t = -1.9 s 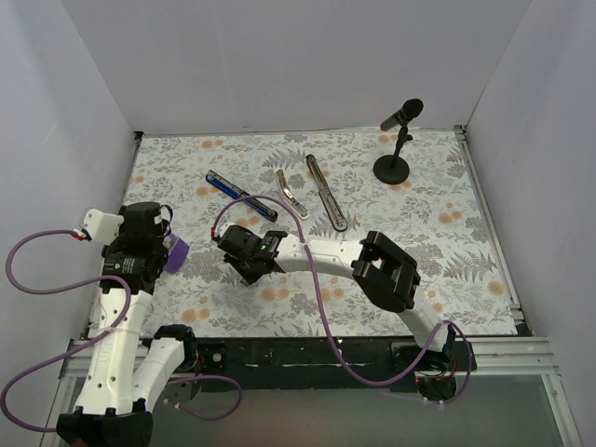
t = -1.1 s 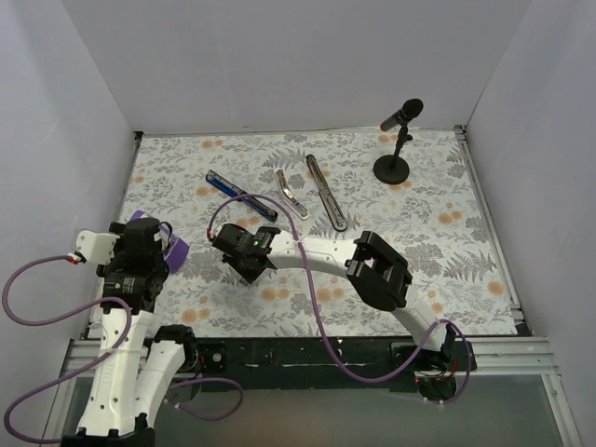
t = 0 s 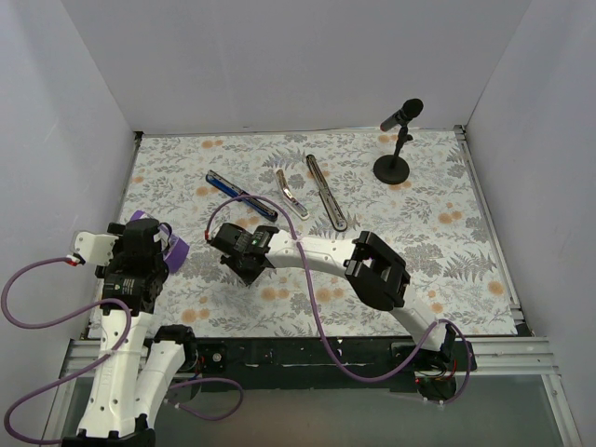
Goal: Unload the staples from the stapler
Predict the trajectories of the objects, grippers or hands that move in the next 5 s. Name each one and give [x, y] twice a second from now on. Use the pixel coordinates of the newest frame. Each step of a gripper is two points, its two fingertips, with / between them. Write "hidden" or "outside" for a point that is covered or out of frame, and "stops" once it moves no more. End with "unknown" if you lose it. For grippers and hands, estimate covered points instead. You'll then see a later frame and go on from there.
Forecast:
left gripper: [128, 241]/[114, 227] [128, 241]/[114, 227] [128, 241]/[114, 227] [128, 240]/[113, 226] [140, 235]/[125, 221] [187, 219]/[160, 196] [209, 213]/[176, 187] [214, 219]/[183, 192] [218, 223]/[187, 195] [224, 229]/[192, 201] [226, 231]/[193, 203]
right gripper: [249, 285]/[243, 278] [248, 284]/[242, 278] [248, 284]/[242, 277] [249, 282]/[244, 277] [252, 275]/[248, 272] [262, 249]/[258, 245] [259, 242]/[255, 238] [258, 245]/[253, 241] [258, 245]/[253, 241] [263, 247]/[257, 242] [265, 249]/[257, 243]

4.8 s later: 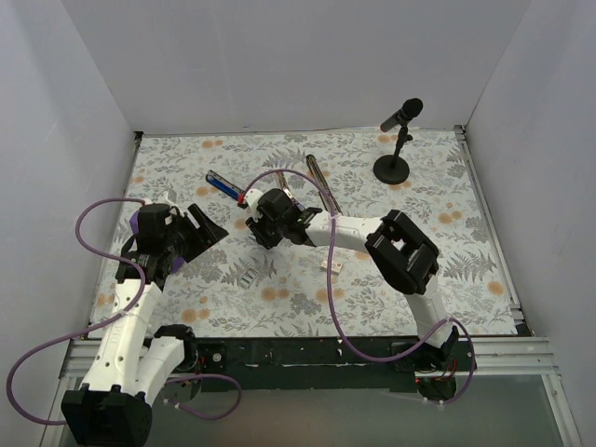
left gripper: [228, 233]/[195, 204] [225, 231]/[192, 203] [224, 231]/[190, 203] [223, 231]/[190, 203] [223, 231]/[190, 203] [224, 232]/[191, 204] [226, 233]/[193, 204] [226, 234]/[194, 206] [227, 237]/[194, 209] [231, 240]/[202, 222] [241, 244]/[223, 248]
right gripper: [266, 249]/[259, 243] [263, 249]/[256, 243] [261, 249]/[254, 244] [260, 248]/[252, 243] [258, 247]/[251, 242] [258, 247]/[251, 242] [258, 248]/[253, 242] [257, 248]/[252, 242] [252, 245]/[248, 240] [252, 245]/[249, 241] [259, 248]/[256, 245]

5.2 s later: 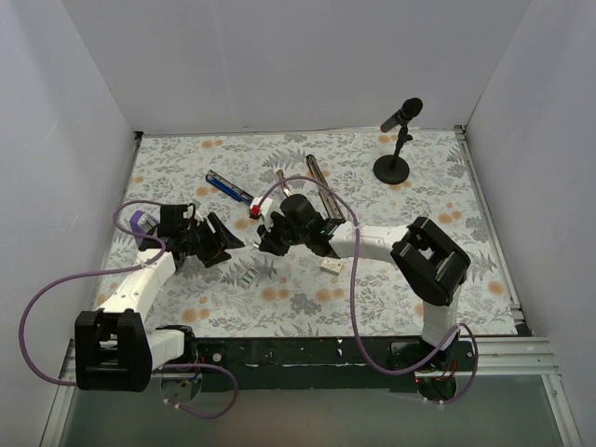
small silver staple strip: [256, 245] [255, 246] [254, 247] [255, 248] [256, 250] [257, 241] [258, 235] [259, 233] [260, 235] [256, 233] [252, 229]
left gripper: [244, 245]/[230, 257] [248, 245]/[238, 254] [252, 245]/[247, 251] [253, 247]/[250, 251] [254, 249]/[253, 251] [255, 240]/[254, 243] [255, 234]/[254, 237] [256, 233]/[255, 235] [257, 234]/[256, 237] [255, 232]/[254, 235] [253, 229]/[251, 231]
right gripper: [261, 250]/[259, 246] [259, 250]/[258, 246] [258, 251]/[257, 247] [258, 254]/[258, 248] [257, 257]/[259, 250] [266, 252]/[271, 241] [268, 250]/[273, 235] [264, 250]/[269, 231] [262, 249]/[267, 226] [273, 231]/[279, 213] [285, 214]/[292, 201]

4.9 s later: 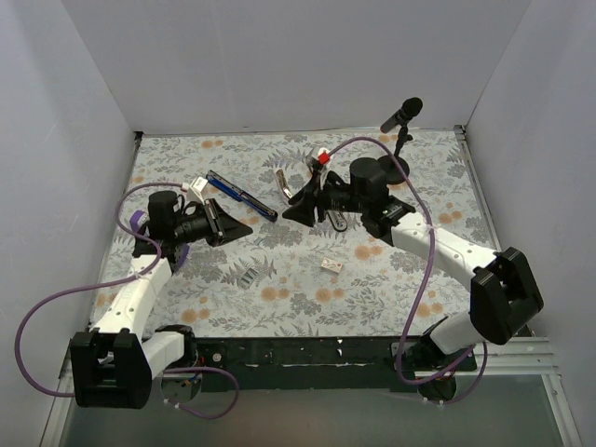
small silver staple strip: [253, 231] hidden hidden hidden [284, 250] stops
left gripper: [253, 230]/[251, 233] [254, 231]/[251, 234] [255, 235]/[252, 237] [256, 238]/[252, 239] [257, 238]/[252, 239] [265, 241]/[260, 242] [276, 244]/[271, 245] [286, 247]/[281, 248] [288, 250]/[282, 251] stops
right gripper: [282, 215]/[289, 201] [292, 216]/[298, 206] [301, 219]/[306, 214] [306, 221]/[310, 218] [304, 222]/[309, 219] [306, 224]/[311, 220] [309, 225]/[314, 222] stops

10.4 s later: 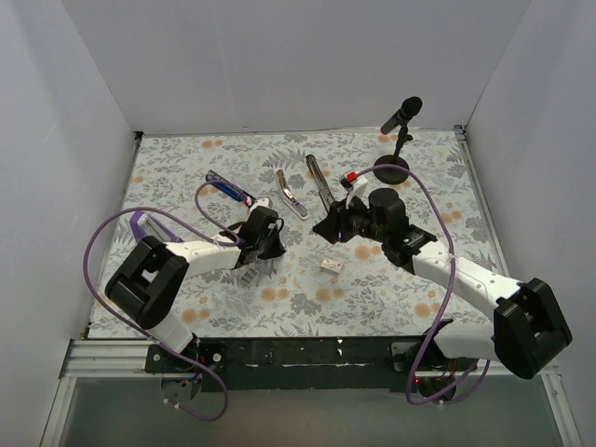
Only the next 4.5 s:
left gripper: [285, 251]/[280, 255] [280, 229]/[276, 235] [270, 219]/[264, 226] [251, 229]/[242, 234] [248, 245]/[237, 252] [247, 250]/[237, 257] stops
right gripper: [312, 229]/[317, 225] [301, 233]/[306, 233] [291, 240]/[296, 242] [283, 252]/[289, 253] [277, 257]/[282, 258] stops

